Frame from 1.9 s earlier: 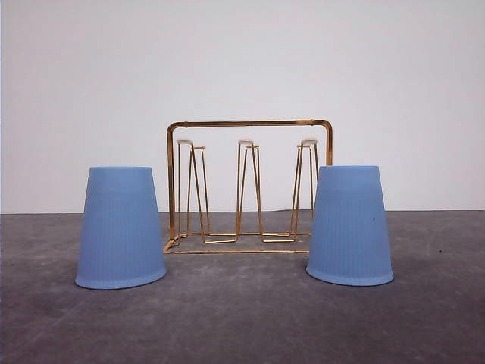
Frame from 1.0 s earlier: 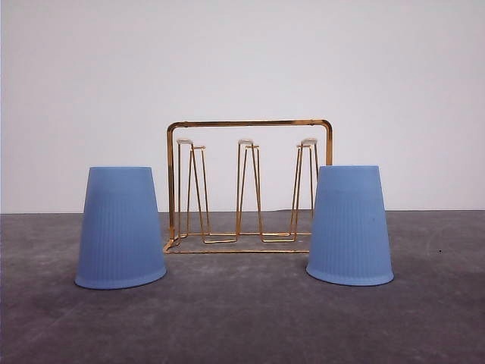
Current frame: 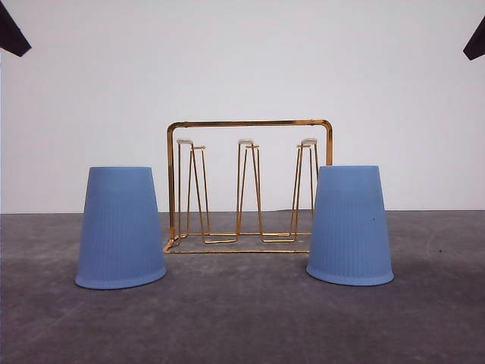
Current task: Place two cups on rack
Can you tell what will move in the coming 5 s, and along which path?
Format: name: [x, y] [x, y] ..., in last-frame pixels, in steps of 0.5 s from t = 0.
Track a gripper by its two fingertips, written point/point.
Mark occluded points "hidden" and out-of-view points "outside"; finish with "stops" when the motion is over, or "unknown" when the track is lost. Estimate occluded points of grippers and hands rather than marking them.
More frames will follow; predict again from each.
blue ribbed cup: [120, 228] [120, 228] [123, 226] [129, 158] [146, 79] [172, 122] [179, 172] [179, 180] stops
blue ribbed cup: [350, 226] [350, 226] [350, 226] [350, 226] [350, 226] [350, 226] [350, 226] [350, 226] [350, 226] [350, 226] [343, 141]
robot's left gripper: [5, 59]/[29, 45] [99, 117]/[130, 104] [131, 220]/[164, 214] [137, 181]/[155, 175] [146, 71]/[166, 63] [173, 116]/[192, 111] [176, 183]/[210, 177] [150, 130]/[184, 113] [50, 171]/[94, 147] [12, 144]/[59, 116] [12, 144]/[59, 116]
robot's right gripper: [464, 47]/outside [460, 42]/outside [459, 42]/outside [459, 42]/outside [459, 42]/outside [459, 42]/outside [459, 42]/outside [454, 39]/outside [400, 81]/[430, 95] [325, 172]/[360, 185] [327, 194]/[344, 203]

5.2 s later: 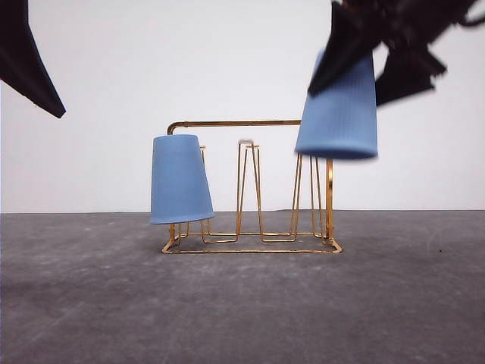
blue ribbed cup: [340, 105] [327, 91] [312, 154] [310, 179] stops
robot's left gripper: [12, 144]/[59, 116] [12, 144]/[59, 116] [12, 144]/[59, 116] [7, 145]/[55, 119] [5, 146]/[54, 120] [24, 137]/[36, 130] [40, 123]/[40, 123] outside outside outside outside
robot's right gripper: [317, 99]/[333, 110] [303, 74]/[318, 80] [287, 165]/[311, 169] [297, 125]/[333, 137] [367, 74]/[404, 91] [418, 138]/[431, 143] [422, 136]/[425, 137] [422, 136]/[425, 137] [422, 136]/[425, 137] [422, 136]/[425, 137] outside

